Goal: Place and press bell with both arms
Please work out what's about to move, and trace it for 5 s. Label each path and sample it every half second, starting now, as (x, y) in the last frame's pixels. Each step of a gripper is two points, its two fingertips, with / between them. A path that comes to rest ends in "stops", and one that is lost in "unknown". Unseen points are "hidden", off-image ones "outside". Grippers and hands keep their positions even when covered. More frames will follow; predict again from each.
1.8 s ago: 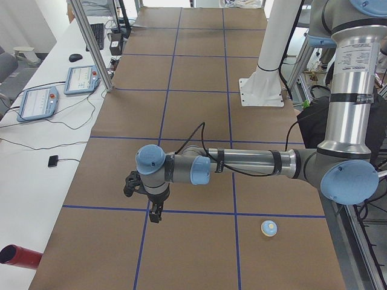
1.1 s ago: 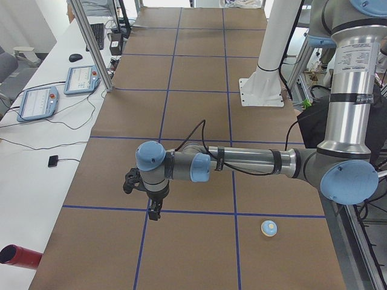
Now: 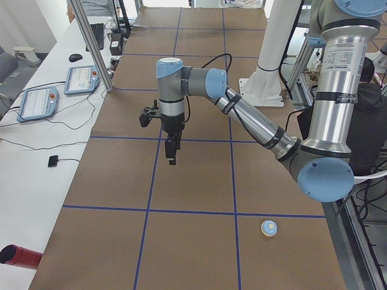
robot's left gripper: (178, 158)/(182, 145) (196, 146)/(191, 137) (218, 148)/(206, 144) (246, 163)/(230, 163) (264, 181)/(245, 181) (273, 201)/(252, 202) (278, 215)/(258, 215) (284, 215)/(263, 215) (284, 219)/(263, 219) (284, 224)/(263, 224) (283, 229)/(262, 228)

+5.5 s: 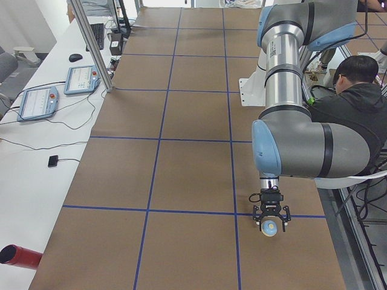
small blue and white bell: (269, 228) (269, 228) (269, 229) (269, 229) (265, 226) (244, 214) (222, 202) (201, 180) (180, 149) (159, 118) (158, 104)
robot's left gripper: (282, 232)/(261, 231) (281, 230)/(260, 230) (280, 229)/(260, 229) (276, 232)/(262, 232) (276, 233)/(262, 233) (273, 234)/(259, 234) (247, 217)/(233, 216) (197, 185)/(186, 182) (166, 147)/(160, 142) (154, 118)/(153, 111) (152, 103)/(154, 96)

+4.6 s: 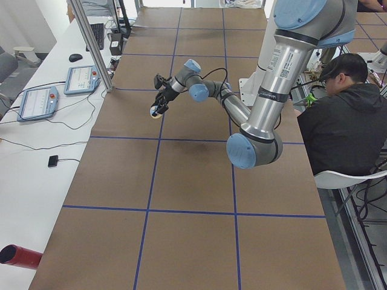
small blue and white bell: (155, 112) (158, 102) (161, 92) (164, 86) (167, 87) (168, 88) stops
robot's left gripper: (153, 114)/(152, 107) (153, 100)/(156, 93) (158, 89)/(161, 83) (160, 87)/(163, 81) (164, 89)/(167, 83) (165, 90)/(168, 85) (165, 90)/(169, 81) (160, 85)/(165, 75) (145, 98)/(151, 88) (133, 125)/(140, 115) (130, 148)/(138, 135)
robot's right gripper: (184, 5)/(183, 1) (184, 6)/(183, 1) (184, 7)/(182, 3) (184, 7)/(182, 3) (184, 7)/(182, 3) (184, 8)/(182, 3) (184, 8)/(182, 3) (182, 7)/(180, 3) (173, 17)/(173, 13) (169, 39)/(170, 33) (170, 55)/(170, 53)

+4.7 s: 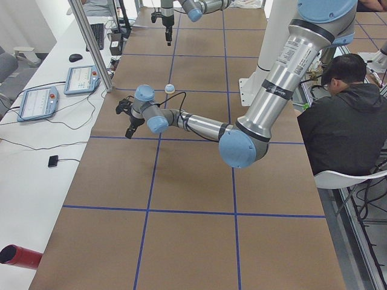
robot's left gripper: (130, 138)/(138, 127) (131, 156)/(140, 142) (137, 170)/(149, 157) (150, 183)/(163, 169) (155, 185)/(167, 171) (155, 186)/(167, 171) (154, 186)/(166, 171) (154, 187)/(166, 172) (153, 187)/(166, 172) (152, 188)/(164, 173) (152, 190)/(164, 174)
robot's right gripper: (169, 47)/(171, 43) (169, 61)/(169, 61) (166, 72)/(166, 72) (165, 78)/(165, 78) (166, 82)/(166, 82) (168, 84)/(168, 84) (168, 85)/(168, 85) (169, 86)/(169, 86) (167, 85)/(167, 85) (165, 73)/(165, 72) (167, 50)/(167, 44)

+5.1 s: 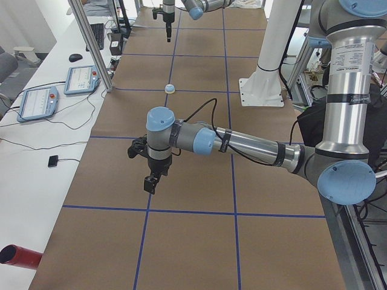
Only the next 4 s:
robot's left gripper: (152, 192)/(164, 176) (161, 205)/(171, 185) (168, 214)/(176, 193) stops
robot's right gripper: (169, 43)/(168, 37) (176, 24)/(174, 19) (186, 12)/(184, 8) (190, 12)/(189, 7) (191, 9)/(190, 4) stops

